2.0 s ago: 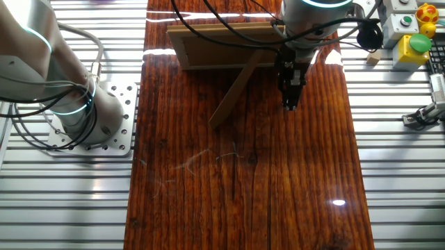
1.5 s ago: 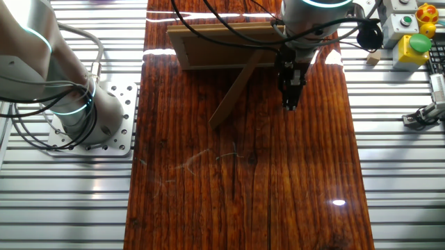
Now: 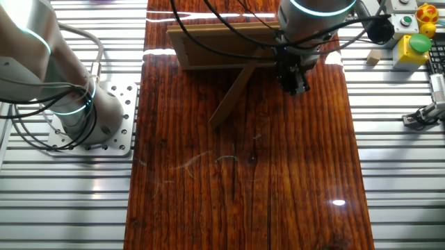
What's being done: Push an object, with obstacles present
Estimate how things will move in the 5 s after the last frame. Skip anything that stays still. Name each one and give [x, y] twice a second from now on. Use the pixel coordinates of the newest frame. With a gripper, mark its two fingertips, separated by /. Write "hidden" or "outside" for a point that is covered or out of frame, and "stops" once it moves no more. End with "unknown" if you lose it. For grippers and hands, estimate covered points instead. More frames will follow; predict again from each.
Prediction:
gripper: [284, 88]/[284, 90] [284, 89]/[284, 89] [286, 67]/[286, 67] [294, 59]/[294, 59] [293, 60]/[293, 60] [291, 60]/[291, 60] [293, 33]/[293, 33] [292, 6]/[292, 6] [288, 15]/[288, 15] [286, 26]/[286, 26] [285, 26]/[285, 26]

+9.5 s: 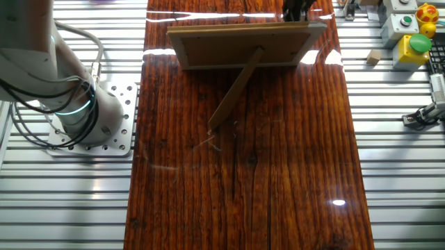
gripper: [285, 31]/[285, 31] [286, 41]/[286, 41] [283, 48]/[283, 48] [283, 52]/[283, 52] [283, 53]/[283, 53] [284, 53]/[284, 53] [282, 42]/[282, 42] [282, 35]/[282, 35] [283, 37]/[283, 37] [295, 36]/[295, 36] [307, 32]/[307, 32]

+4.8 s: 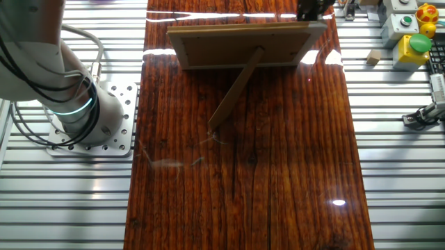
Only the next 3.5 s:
gripper: [302, 35]/[302, 35] [315, 25]/[315, 25] [328, 27]/[328, 27] [334, 46]/[334, 46] [336, 47]/[336, 47] [337, 46]/[337, 46] [337, 46]/[337, 46] [344, 67]/[344, 67]

